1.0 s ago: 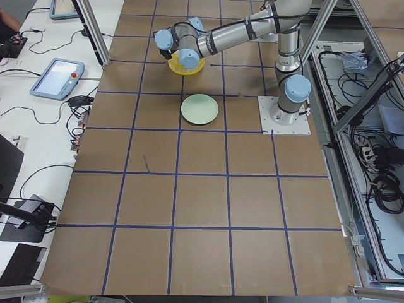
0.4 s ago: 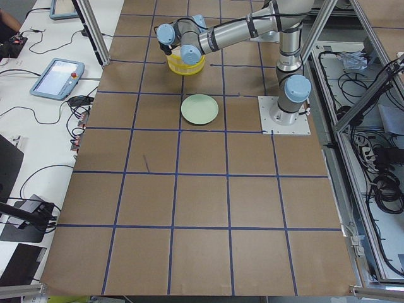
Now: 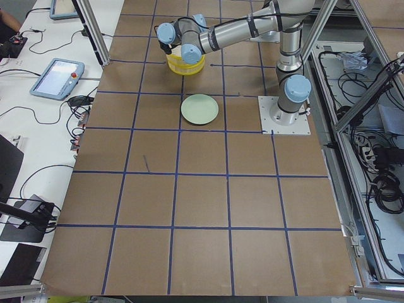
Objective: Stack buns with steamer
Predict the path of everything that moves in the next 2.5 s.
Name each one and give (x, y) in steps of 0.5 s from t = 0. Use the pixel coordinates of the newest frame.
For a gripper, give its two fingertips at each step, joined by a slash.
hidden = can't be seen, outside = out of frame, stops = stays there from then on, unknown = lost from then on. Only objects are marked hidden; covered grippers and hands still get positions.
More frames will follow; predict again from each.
black two-finger gripper: (186, 63)/(185, 41) (187, 63)/(186, 39) (193, 55)/(192, 34) (198, 48)/(197, 28) (203, 42)/(202, 23) (203, 42)/(202, 23)

